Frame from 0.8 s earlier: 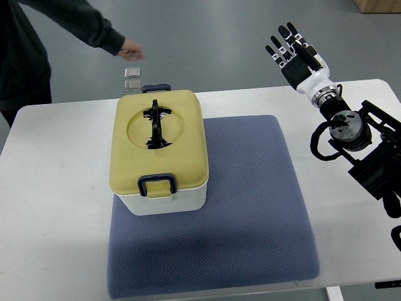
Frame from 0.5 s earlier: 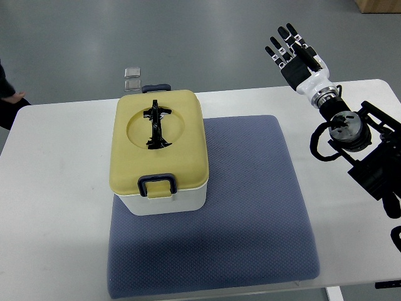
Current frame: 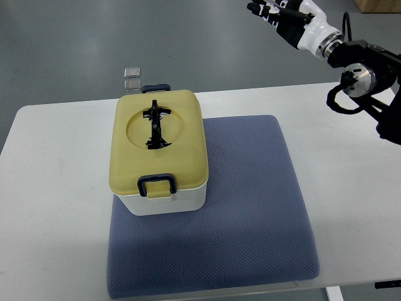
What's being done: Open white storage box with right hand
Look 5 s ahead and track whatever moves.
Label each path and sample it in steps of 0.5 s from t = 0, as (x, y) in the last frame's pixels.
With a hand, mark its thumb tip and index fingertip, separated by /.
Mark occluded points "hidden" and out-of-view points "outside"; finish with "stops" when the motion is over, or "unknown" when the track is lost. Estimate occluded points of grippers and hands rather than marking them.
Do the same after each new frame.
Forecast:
yellow lid with black handle: (159, 140) (159, 140) (159, 140) (151, 143) (152, 144) (155, 144) (149, 139) (172, 124) (251, 103) (302, 128) (300, 152)
white five-fingered robot hand: (271, 10)/(253, 2) (213, 82)/(161, 50) (189, 117)/(128, 89) (175, 130)/(122, 109) (171, 132)/(118, 110) (164, 131)/(115, 114) (152, 120)/(120, 116) (182, 98)/(162, 102) (267, 76)/(246, 81) (317, 105)/(300, 108) (315, 133)/(298, 138)

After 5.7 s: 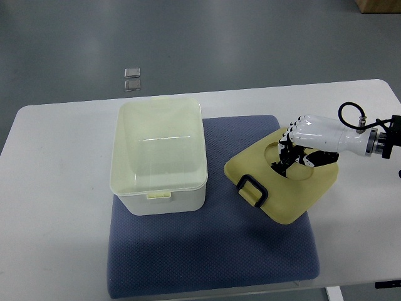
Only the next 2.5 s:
yellow lid with black handle: (282, 174) (268, 181) (266, 187) stops
white five-fingered robot hand: (300, 161)/(281, 169) (283, 167)/(261, 169) (275, 168)/(239, 143) (275, 140)/(243, 99) (295, 99)/(272, 68) (315, 58)/(301, 38)

